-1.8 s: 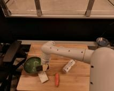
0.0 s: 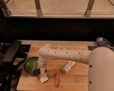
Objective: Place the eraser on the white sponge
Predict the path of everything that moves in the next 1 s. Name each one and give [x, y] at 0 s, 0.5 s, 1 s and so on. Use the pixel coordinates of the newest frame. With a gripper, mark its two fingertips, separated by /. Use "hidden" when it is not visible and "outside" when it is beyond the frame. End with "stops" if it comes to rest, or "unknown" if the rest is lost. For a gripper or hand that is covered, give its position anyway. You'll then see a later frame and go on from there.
robot's right gripper: [40, 72]/[40, 71] [41, 72]/[40, 70] [43, 75]/[42, 72]

